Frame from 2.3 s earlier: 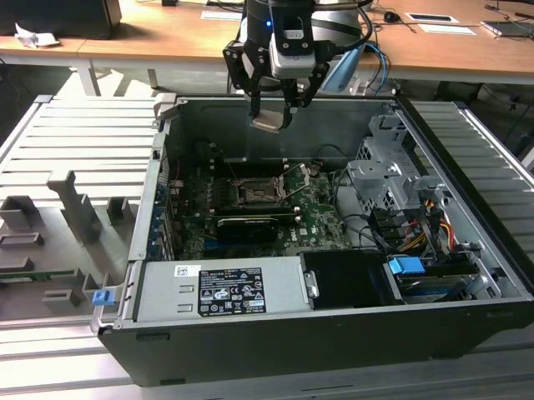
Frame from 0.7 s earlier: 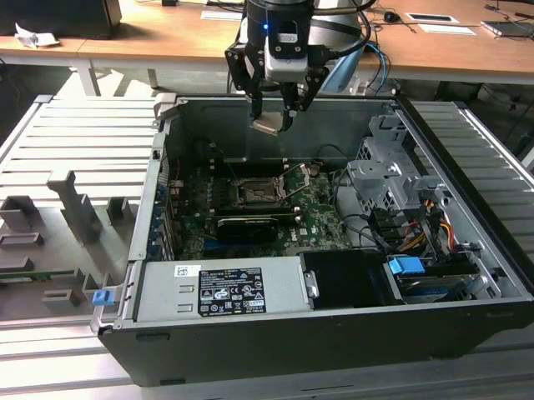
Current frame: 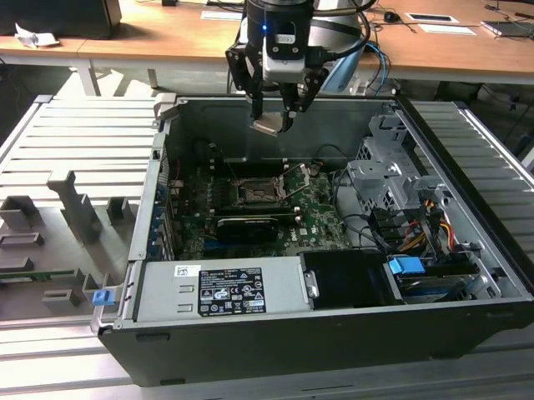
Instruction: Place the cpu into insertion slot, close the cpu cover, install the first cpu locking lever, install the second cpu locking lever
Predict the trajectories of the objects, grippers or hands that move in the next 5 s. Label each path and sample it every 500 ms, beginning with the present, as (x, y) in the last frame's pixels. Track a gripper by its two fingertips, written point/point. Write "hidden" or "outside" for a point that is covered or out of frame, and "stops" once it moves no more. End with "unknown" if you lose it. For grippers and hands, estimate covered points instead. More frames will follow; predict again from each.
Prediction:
square silver CPU: (270, 123) (270, 124) (270, 125) (270, 125) (270, 126) (270, 126) (270, 127) (270, 127) (270, 129) (271, 131) (271, 134)
gripper: (285, 131)/(259, 121) (285, 133)/(261, 122) (285, 133)/(262, 122) (285, 134)/(262, 122) (285, 134)/(262, 122) (285, 135)/(263, 122) (285, 136)/(265, 123) (285, 138)/(267, 123) (285, 139)/(268, 124) (284, 140)/(269, 124) (284, 143)/(270, 127)

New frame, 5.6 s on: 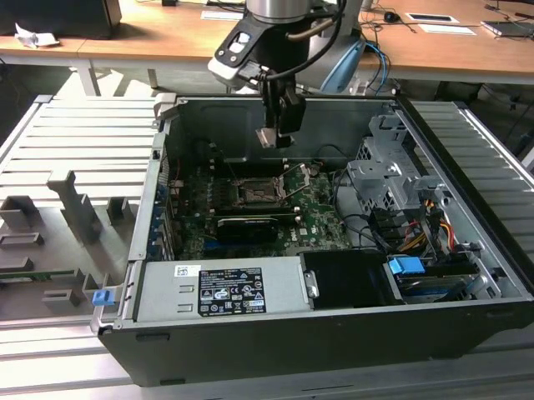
square silver CPU: (271, 138) (271, 142) (270, 147) (268, 151) (264, 156) (262, 161) (261, 166) (259, 170) (259, 175) (259, 179) (258, 182)
gripper: (282, 149)/(273, 132) (280, 153)/(275, 136) (279, 158)/(275, 141) (277, 163)/(272, 146) (271, 168)/(266, 150) (269, 172)/(265, 154) (267, 178)/(263, 160) (265, 182)/(261, 165) (264, 188)/(261, 170) (263, 192)/(260, 175) (263, 196)/(260, 179)

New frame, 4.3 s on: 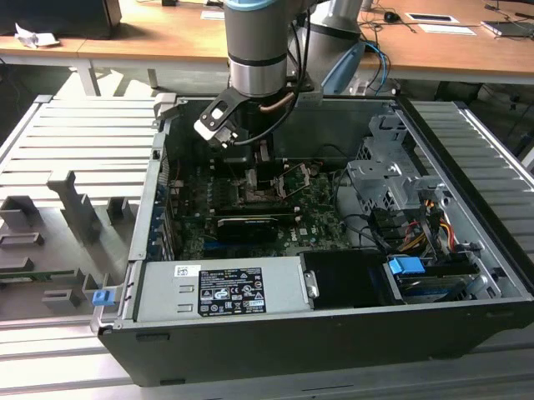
square silver CPU: (259, 178) (258, 181) (258, 184) (258, 186) (258, 189) stops
gripper: (264, 191)/(260, 173) (263, 195)/(260, 178) (262, 199)/(260, 181) stops

